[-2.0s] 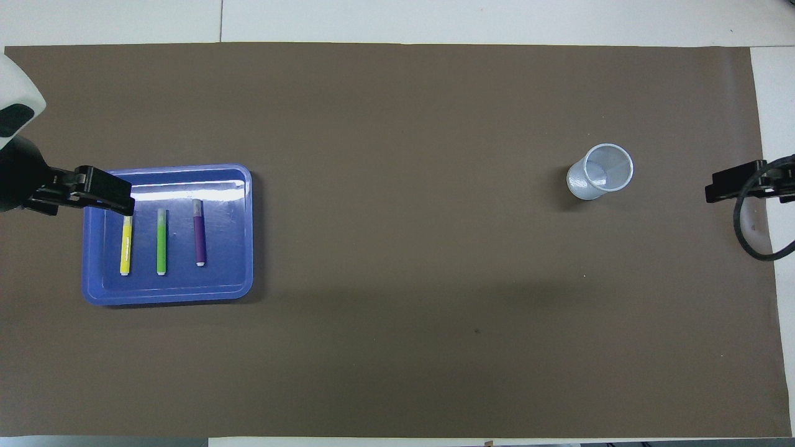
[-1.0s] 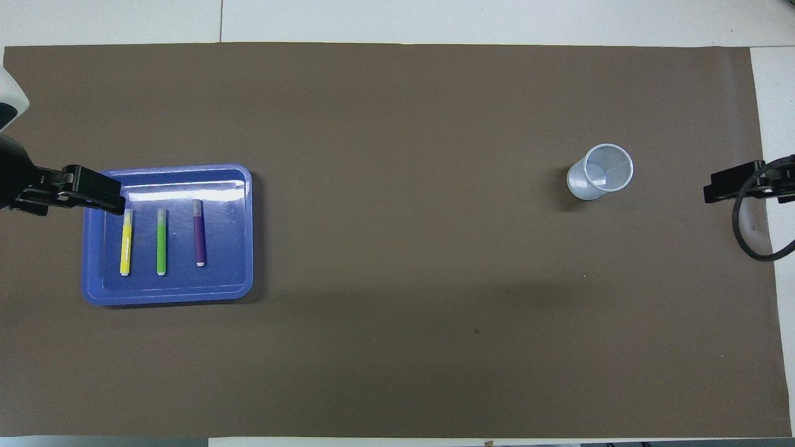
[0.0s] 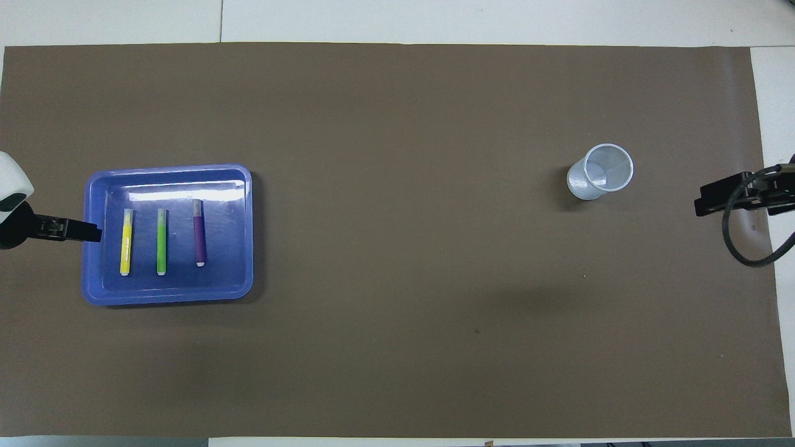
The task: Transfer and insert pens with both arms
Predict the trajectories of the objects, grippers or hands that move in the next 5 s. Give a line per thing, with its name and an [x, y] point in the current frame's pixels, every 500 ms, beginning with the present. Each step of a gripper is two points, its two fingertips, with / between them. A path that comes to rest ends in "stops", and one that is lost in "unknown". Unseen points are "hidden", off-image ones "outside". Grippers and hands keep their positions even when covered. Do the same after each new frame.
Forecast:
yellow pen: [127, 242] [127, 242] [127, 242] [127, 242] [127, 242] [126, 242] [122, 242] [123, 237] [134, 221] [213, 217] [314, 224]
robot's left gripper: [94, 234]/[43, 231] [121, 239]/[77, 233] [130, 236]/[91, 228] [138, 236]/[103, 229] [136, 238]/[103, 235] [130, 236]/[108, 235] [125, 234]/[116, 233] [126, 231]/[118, 231] [130, 206]/[121, 208] [212, 199]/[205, 206] [316, 226]/[313, 236]
robot's right gripper: [770, 207]/[702, 208] [716, 208]/[659, 202] [645, 207]/[607, 184] [595, 202]/[575, 168] [514, 190]/[486, 161] [499, 191]/[476, 158] [474, 196]/[446, 169] [464, 201]/[432, 187] [465, 201]/[434, 188] [468, 205]/[437, 192] [455, 215]/[422, 204]

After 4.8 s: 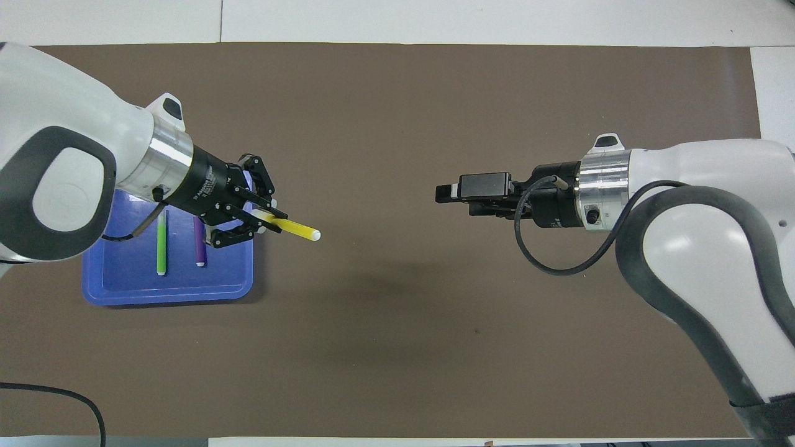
yellow pen: [289, 226] [363, 220] [368, 216] [374, 223] [374, 222] [370, 222] [365, 221] [369, 222] [444, 212] [539, 195] [615, 160]
robot's left gripper: [285, 217]/[281, 227] [349, 216]/[349, 226] [353, 213]/[354, 223] [362, 219]/[362, 229] [362, 217]/[363, 228] [359, 216]/[360, 226] [358, 209]/[359, 225] [341, 179]/[347, 238] [296, 171]/[294, 230] [220, 191]/[197, 242] [162, 223]/[116, 243]
robot's right gripper: [467, 208]/[436, 196] [415, 223]/[379, 216] [409, 220]/[379, 214] [396, 210]/[371, 203] [393, 212]/[369, 205] [388, 210]/[377, 207] [386, 209]/[378, 207] [385, 211]/[377, 209] [467, 198]/[459, 198] [563, 178]/[553, 180] [647, 128]/[637, 131]

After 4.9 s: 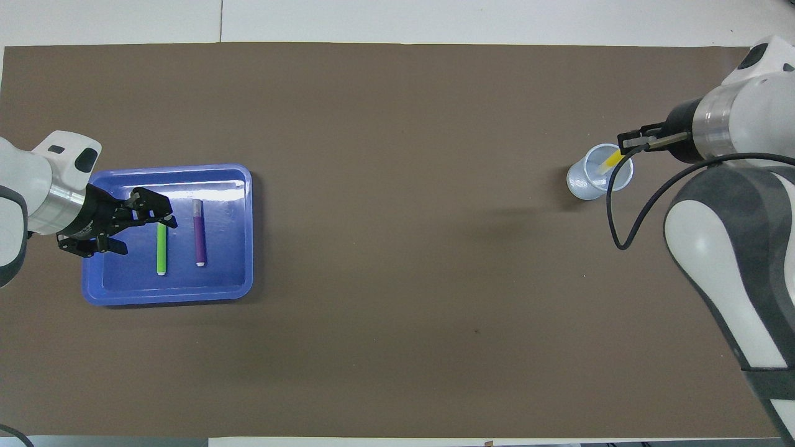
yellow pen: [614, 160] [622, 157] [615, 169] [606, 184] [602, 174] [602, 168] hidden hidden [602, 168] stops
green pen: [161, 242] [161, 242] [161, 242] [161, 242] [161, 242] [160, 242] [144, 241] [157, 234] [219, 222] [305, 202] [341, 217]
robot's left gripper: [171, 221]/[126, 247] [166, 226]/[120, 225] [176, 229]/[136, 224] [172, 232]/[141, 229] [173, 231]/[149, 229] [165, 229]/[157, 229] [154, 228]/[146, 228] [150, 216]/[142, 219] [214, 206]/[208, 215] [288, 195]/[287, 205] [335, 214]/[334, 224]
robot's right gripper: [634, 137]/[623, 140] [644, 132]/[634, 135] [626, 160]/[617, 162] [626, 169]/[608, 173] [648, 146]/[598, 160] [598, 157]/[552, 162] [533, 176]/[490, 163] [490, 194]/[449, 165] [433, 210]/[391, 177] [419, 224]/[379, 199] [400, 227]/[365, 210]

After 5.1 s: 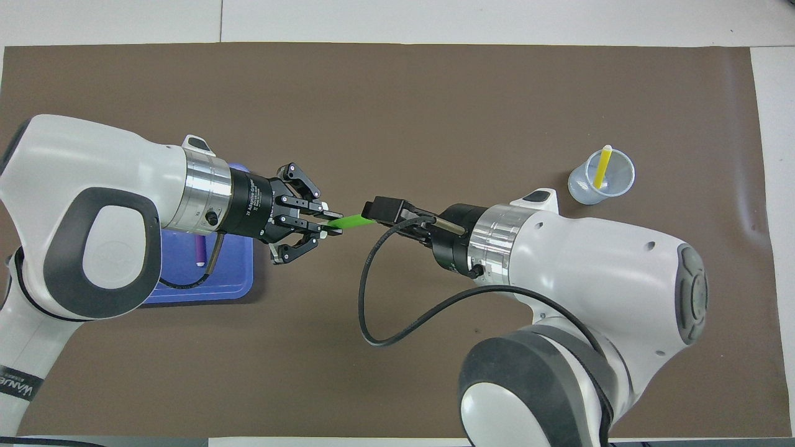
green pen: [348, 222] [353, 225] [352, 223] [352, 222] [352, 222] [350, 225] [415, 219] [522, 188] [599, 155] [611, 156] [611, 162]
robot's left gripper: [336, 217]/[336, 228] [341, 220]/[341, 230] [341, 219]/[341, 229] [341, 218]/[341, 228] [341, 218]/[342, 229] [345, 205]/[345, 246] [333, 192]/[332, 252] [276, 194]/[258, 249] [202, 213]/[163, 243] [203, 218]/[159, 221] [220, 219]/[179, 217]
robot's right gripper: [402, 226]/[367, 209] [395, 225]/[369, 212] [393, 223]/[370, 212] [384, 222]/[368, 214] [380, 221]/[372, 217] [381, 221]/[373, 217] [439, 214]/[430, 212] [538, 179]/[528, 182] [638, 135]/[628, 140] [627, 143]/[618, 148] [628, 158]/[620, 163]

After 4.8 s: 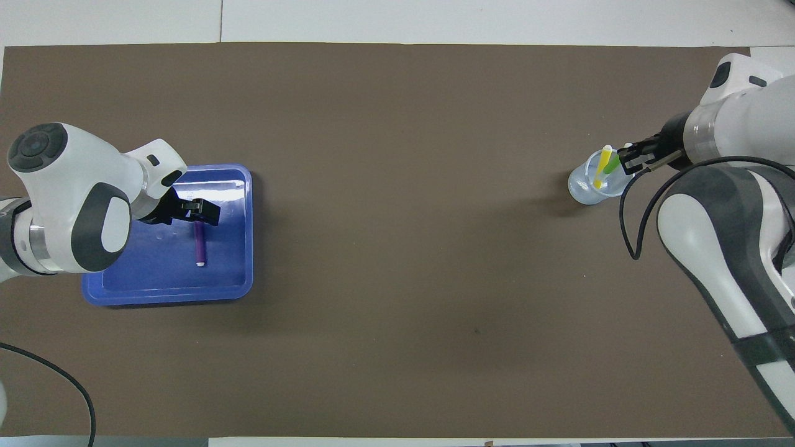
purple pen: [199, 233] [199, 233] [200, 233] [200, 233] [189, 232] [193, 226] [240, 215] [305, 208] [358, 220] [374, 231] [374, 232]
robot's left gripper: [213, 219]/[171, 218] [222, 224]/[182, 221] [215, 223]/[189, 221] [206, 222]/[198, 221] [188, 220]/[181, 220] [186, 211]/[178, 214] [235, 200]/[229, 209] [296, 200]/[293, 210] [350, 214]/[348, 225] [363, 226]/[362, 237] [362, 224]/[362, 235]
robot's right gripper: [631, 149]/[622, 154] [639, 155]/[613, 167] [678, 142]/[626, 167] [724, 161]/[660, 187] [677, 188]/[605, 200] [584, 205]/[527, 188] [539, 217]/[493, 184] [489, 217]/[445, 188] [437, 215]/[391, 193] [412, 216]/[371, 198] [403, 228]/[363, 213]

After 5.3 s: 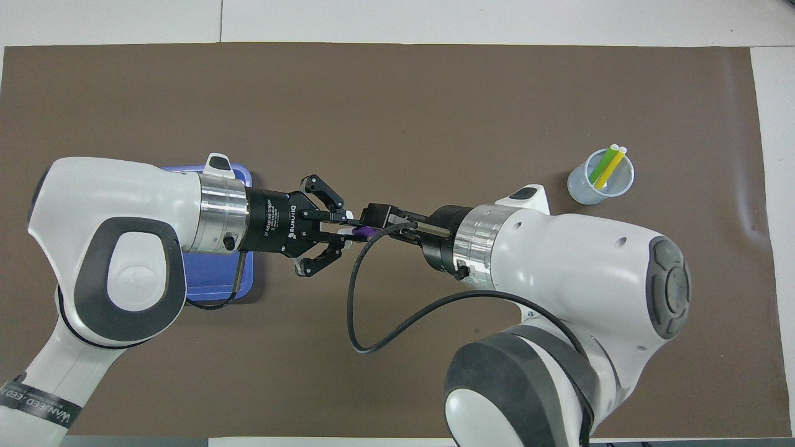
purple pen: [374, 232] [374, 231] [374, 231] [383, 238] [518, 204] [658, 168] [632, 166] [613, 174] [605, 171] stops
robot's left gripper: [363, 223]/[363, 234] [363, 223]/[362, 233] [363, 222]/[363, 233] [355, 194]/[355, 245] [334, 194]/[323, 252] [259, 196]/[228, 243] [158, 215]/[98, 234] [94, 235]/[21, 232] [111, 199]/[41, 200] [119, 190]/[54, 195] [111, 202]/[44, 207]
robot's right gripper: [399, 228]/[365, 216] [391, 226]/[371, 219] [385, 224]/[376, 220] [399, 230]/[389, 228] [520, 204]/[509, 205] [680, 152]/[669, 156] [650, 149]/[641, 153] [623, 161]/[615, 165] [656, 147]/[614, 165] [793, 143]/[727, 168] outside/[749, 208]

